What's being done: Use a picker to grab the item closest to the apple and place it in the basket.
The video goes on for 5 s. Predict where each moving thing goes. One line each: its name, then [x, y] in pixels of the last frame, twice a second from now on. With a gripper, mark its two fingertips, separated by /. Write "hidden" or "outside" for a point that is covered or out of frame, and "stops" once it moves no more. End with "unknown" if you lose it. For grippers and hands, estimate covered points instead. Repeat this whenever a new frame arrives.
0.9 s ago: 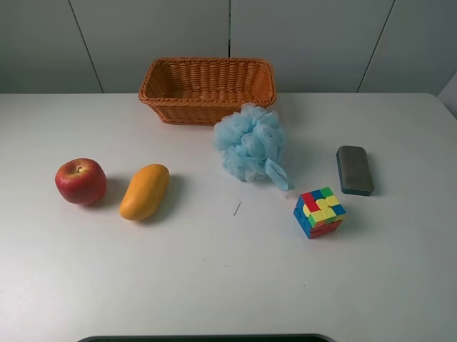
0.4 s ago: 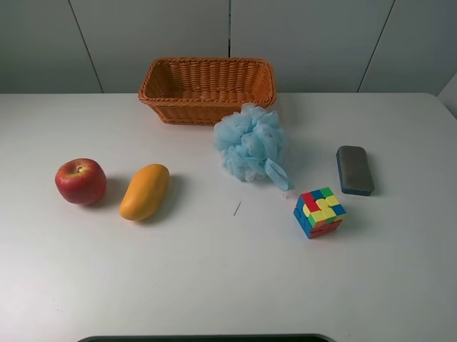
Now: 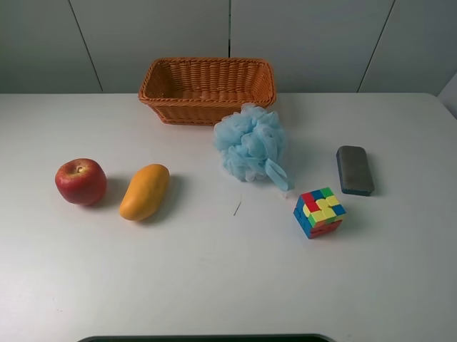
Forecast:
yellow-orange mango: [144, 192] [144, 192] [144, 192] [144, 192] [144, 192] [144, 192] [147, 192] [151, 152] [170, 85] [188, 69] [198, 72]
black two-finger gripper: outside outside [0, 117]/[4, 123] [78, 147]/[125, 155] [119, 178]/[163, 188] [125, 192]/[169, 202] [131, 195]/[170, 203] [135, 154]/[175, 164] [153, 84]/[193, 96] [173, 67]/[207, 77] [184, 71]/[214, 79]

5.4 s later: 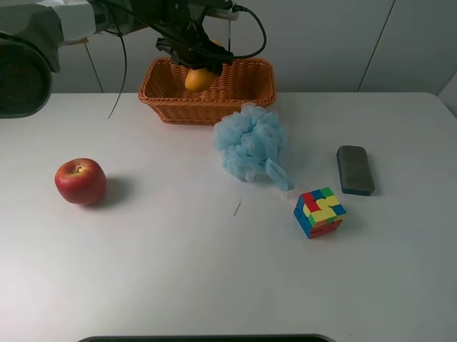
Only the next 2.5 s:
yellow-orange mango: [204, 67] [209, 92] stops
black two-finger gripper: [191, 68]/[219, 76] [183, 64]/[219, 71] [151, 2]/[195, 11] outside outside outside

